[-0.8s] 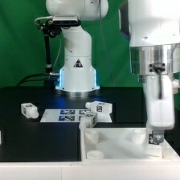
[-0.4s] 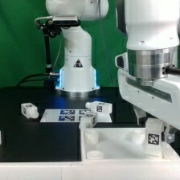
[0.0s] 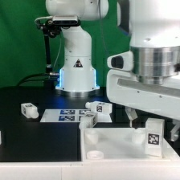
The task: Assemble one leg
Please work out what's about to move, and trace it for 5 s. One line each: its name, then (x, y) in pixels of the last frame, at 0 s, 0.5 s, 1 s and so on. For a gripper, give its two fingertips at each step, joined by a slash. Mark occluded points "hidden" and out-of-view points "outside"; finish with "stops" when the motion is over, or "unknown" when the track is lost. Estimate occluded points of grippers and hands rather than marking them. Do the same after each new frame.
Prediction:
gripper: (139, 128)/(168, 137) (147, 131)/(172, 138) (151, 132)/(160, 137) (160, 133)/(160, 139) (152, 130)/(163, 140) (143, 129)/(169, 139) (145, 132)/(172, 138) (152, 133)/(160, 138) (163, 134)/(163, 140) (164, 134)/(163, 142) (153, 129)/(170, 138)

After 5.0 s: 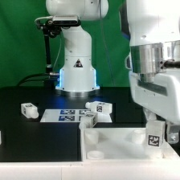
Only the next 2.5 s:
white square tabletop: (126, 144) (126, 144) (126, 144) (126, 143) (125, 139) (124, 143)
gripper: (153, 129)/(170, 138) (145, 130)/(173, 137) (148, 135)/(167, 138) (150, 134)/(159, 139) (156, 133)/(156, 138) (155, 132)/(153, 140)

